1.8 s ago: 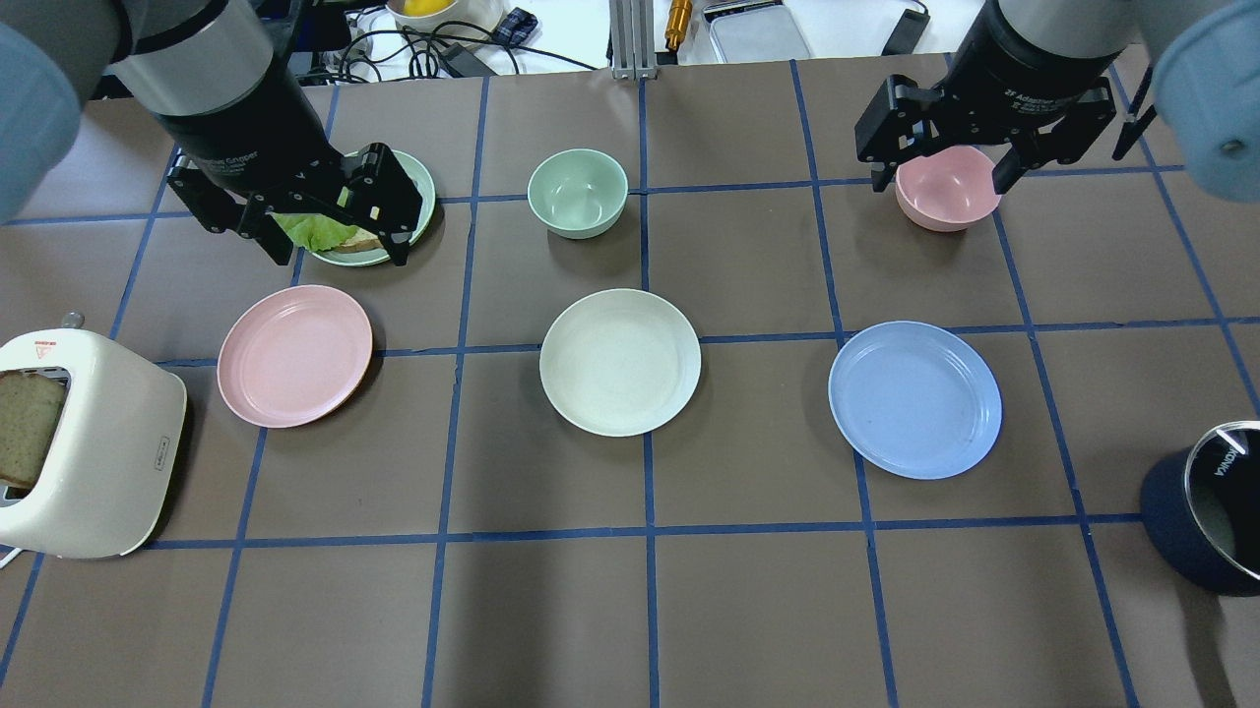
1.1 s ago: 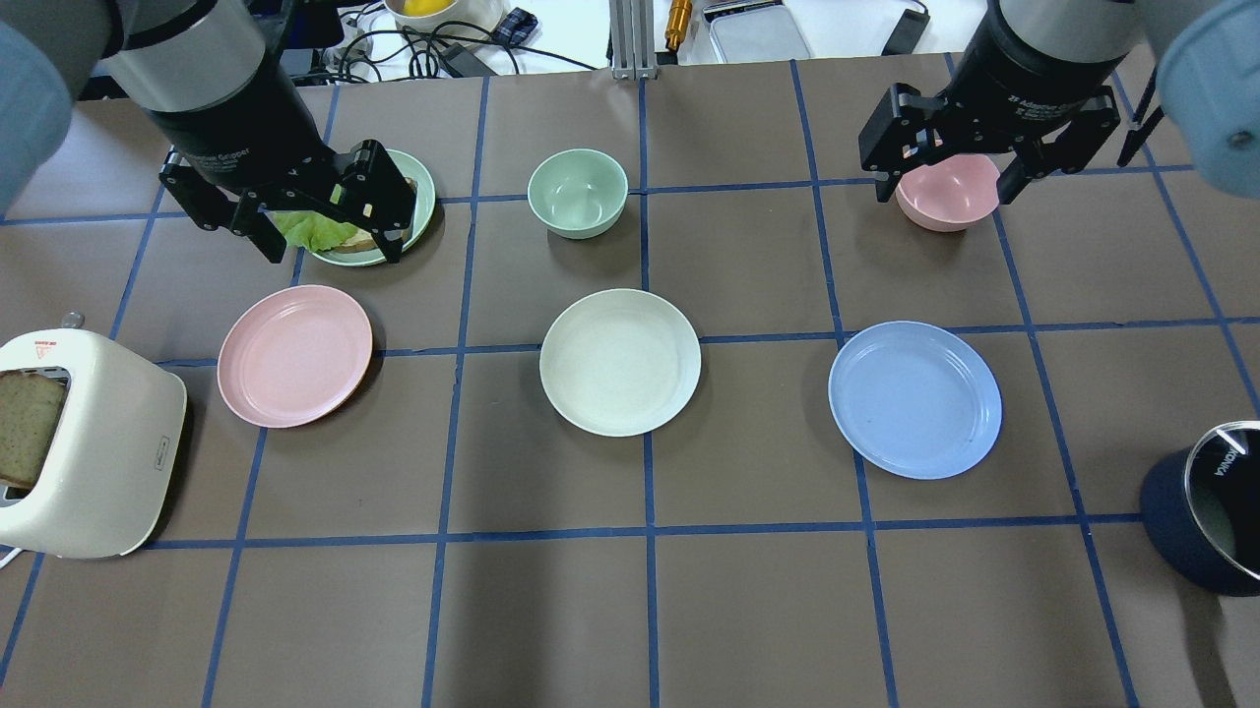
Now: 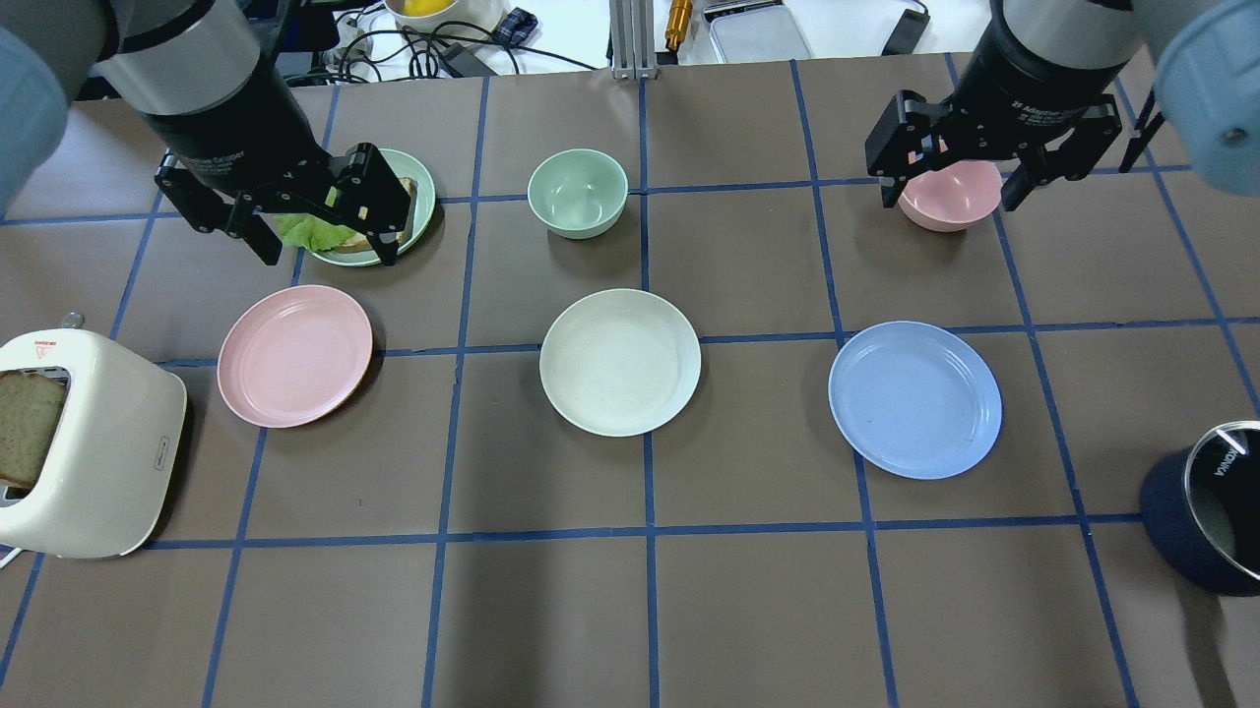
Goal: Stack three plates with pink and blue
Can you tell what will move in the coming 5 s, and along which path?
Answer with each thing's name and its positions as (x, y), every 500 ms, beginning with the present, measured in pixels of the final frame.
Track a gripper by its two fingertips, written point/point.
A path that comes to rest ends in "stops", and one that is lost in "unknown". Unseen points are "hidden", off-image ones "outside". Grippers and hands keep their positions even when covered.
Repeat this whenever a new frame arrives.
pink plate: (295, 356) (295, 356) (295, 356) (295, 356) (297, 360) (316, 359) (380, 335) (488, 317) (573, 331) (610, 351) (619, 359)
blue plate: (913, 399) (913, 399) (913, 399) (913, 399) (913, 399) (913, 399) (911, 400) (911, 392) (921, 367) (931, 340) (912, 317)
robot's left gripper: (283, 257)/(390, 256) (296, 293)/(391, 288) (316, 338)/(393, 335) (332, 353)/(398, 356) (357, 373)/(392, 375) (380, 363)/(384, 364) (442, 325)/(446, 326) (563, 304)/(566, 305) (658, 328)/(661, 328) (683, 340)/(687, 340) (658, 320)/(705, 324)
robot's right gripper: (889, 197)/(997, 201) (888, 201)/(995, 205) (894, 220)/(995, 226) (958, 290)/(1045, 300) (959, 361)/(1027, 366) (967, 399)/(1015, 402) (978, 403)/(1005, 405) (990, 393)/(993, 393) (1005, 361)/(1009, 362) (1020, 333)/(1024, 333) (1016, 309)/(1020, 310)

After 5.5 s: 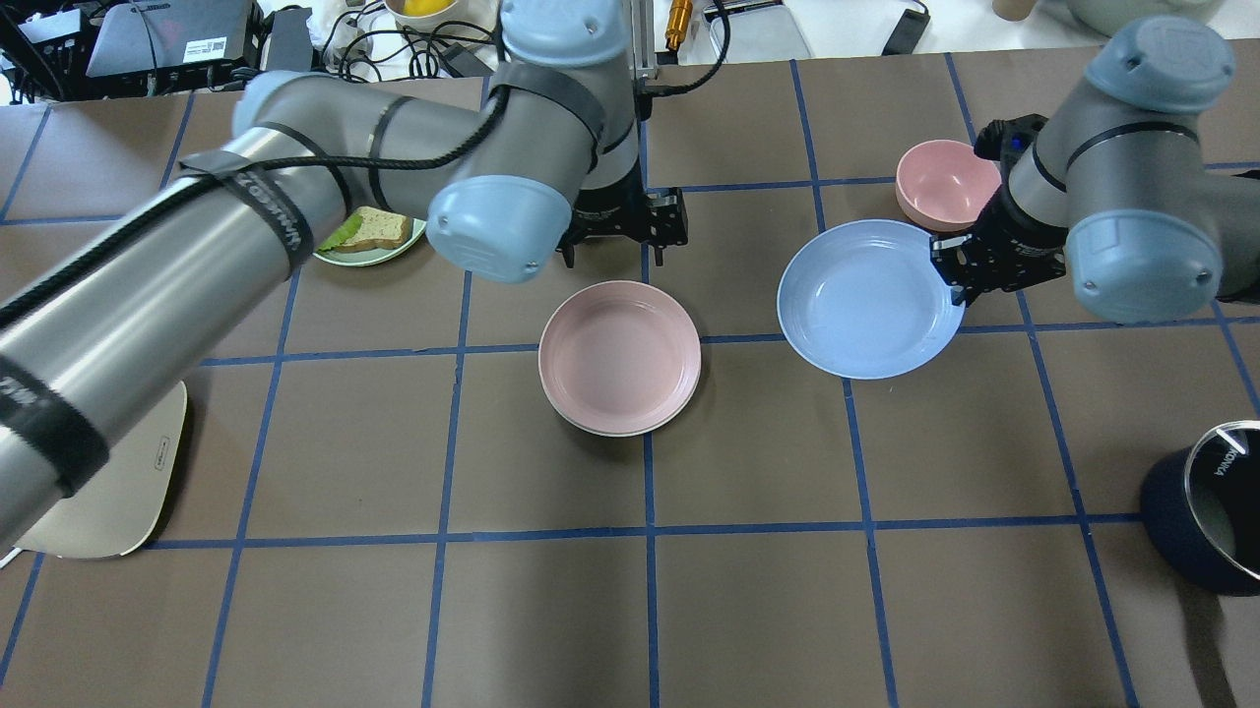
blue plate: (870, 299) (759, 300) (673, 310) (630, 321) (622, 329) (620, 344) (620, 354) stops
robot's left gripper: (572, 262)/(653, 259) (447, 278)/(544, 275) (375, 269)/(481, 262) (357, 271)/(462, 263) (348, 268)/(453, 258) stops
robot's right gripper: (957, 298)/(961, 298) (848, 304)/(851, 305) (746, 322)/(749, 323) (713, 334)/(717, 335) (701, 343)/(704, 345) (704, 344)/(711, 346) (747, 273)/(796, 283) (811, 205)/(895, 216) (847, 164)/(948, 164) (875, 153)/(978, 150) (884, 153)/(988, 150)

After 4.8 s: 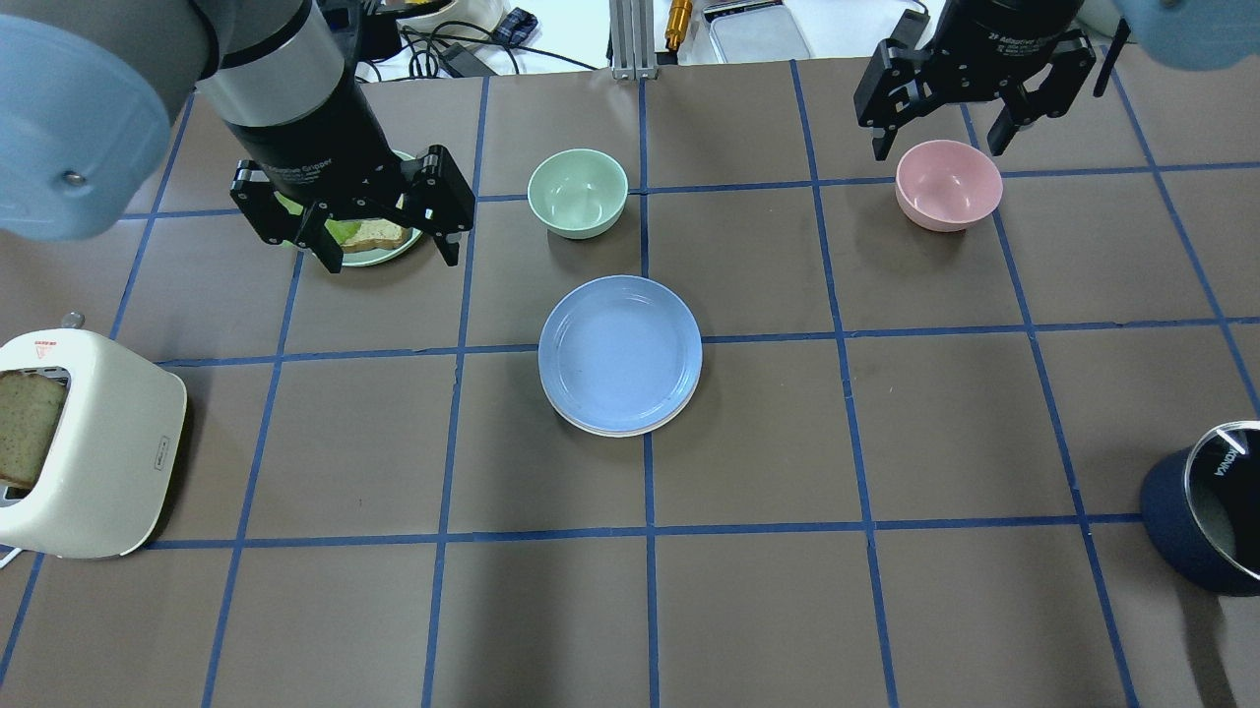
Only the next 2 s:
robot's right gripper: (882, 152)/(986, 148) (884, 154)/(988, 151) (883, 152)/(988, 150) (878, 171)/(983, 173) (876, 177)/(980, 179)

